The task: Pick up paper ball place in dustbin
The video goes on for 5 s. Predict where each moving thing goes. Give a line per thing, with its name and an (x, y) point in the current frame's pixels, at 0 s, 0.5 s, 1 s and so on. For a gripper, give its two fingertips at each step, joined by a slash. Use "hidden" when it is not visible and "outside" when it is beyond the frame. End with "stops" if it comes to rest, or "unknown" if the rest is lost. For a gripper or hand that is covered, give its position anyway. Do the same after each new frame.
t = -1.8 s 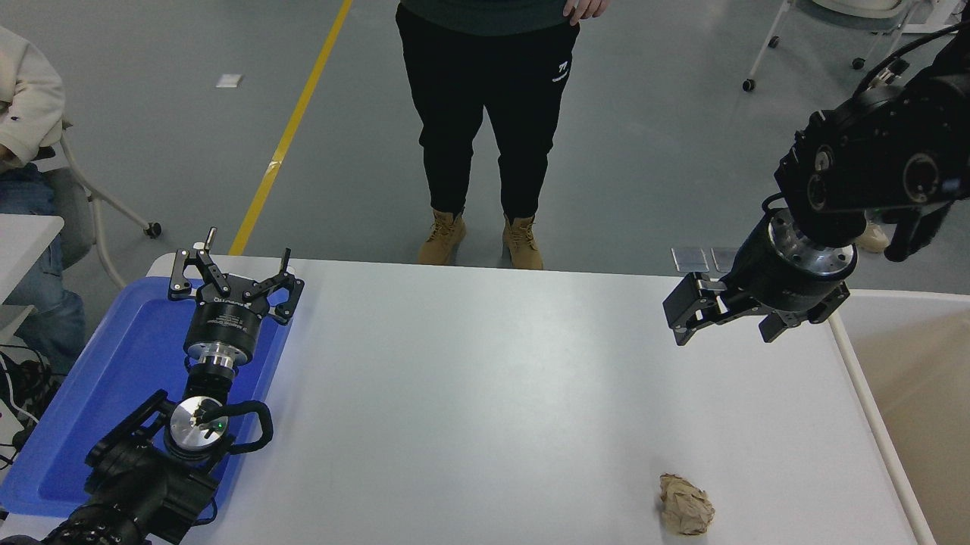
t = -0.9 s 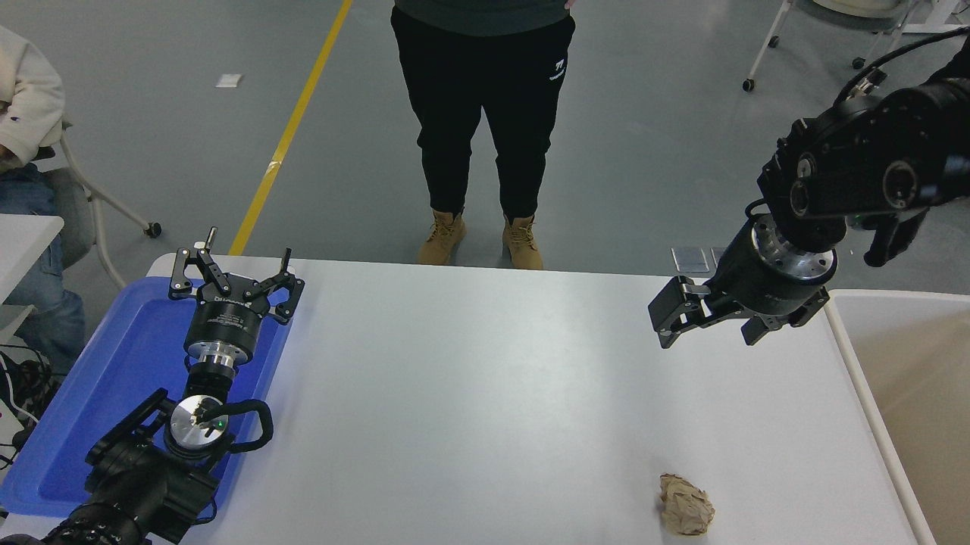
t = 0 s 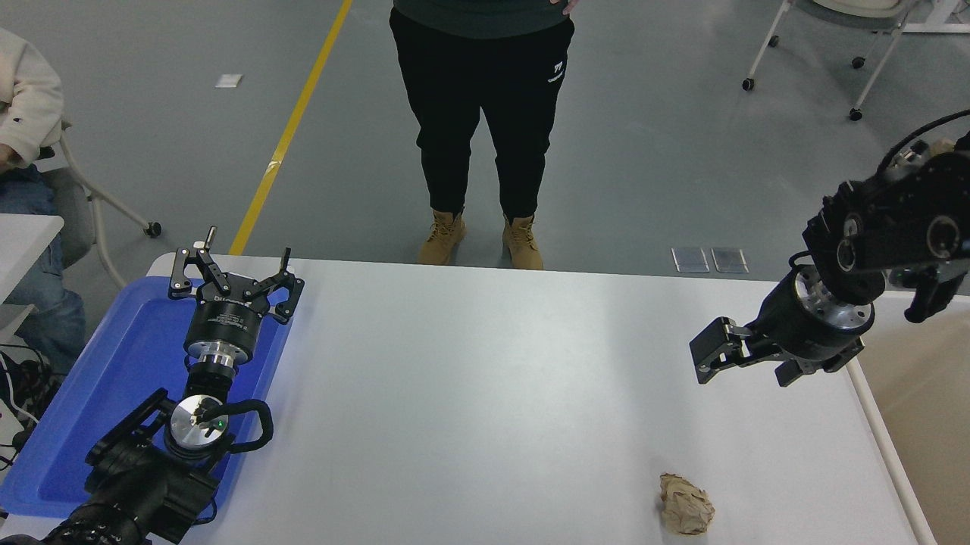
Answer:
crumpled brown paper ball: (685, 504) (685, 504) (685, 504) (685, 504) (682, 505) (679, 503) (706, 478) (766, 422) (816, 362) (839, 332) (858, 327)
robot's right gripper: (707, 383)/(780, 386) (703, 434)/(772, 439) (679, 482)/(745, 487) (662, 497)/(725, 500) (666, 504)/(695, 505) (679, 499)/(679, 499) (696, 476)/(696, 476) (762, 412)/(762, 412) (807, 347)/(807, 347) (833, 313)/(833, 313) (846, 309)/(846, 309)

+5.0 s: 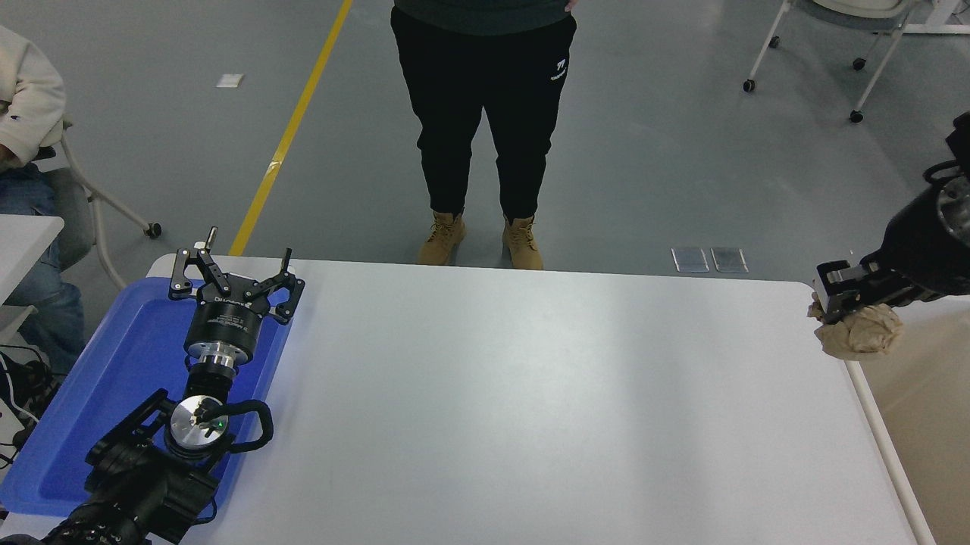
crumpled brown paper ball: (856, 327) (926, 321) (967, 318) hidden hidden hidden (903, 451) hidden hidden hidden hidden
robot's right gripper: (846, 309)/(846, 309) (913, 319)/(913, 319) outside outside outside (956, 399)/outside (938, 398)/outside (905, 357)/outside (793, 254)/(806, 304) (714, 201)/(682, 251) (682, 225)/(632, 263)

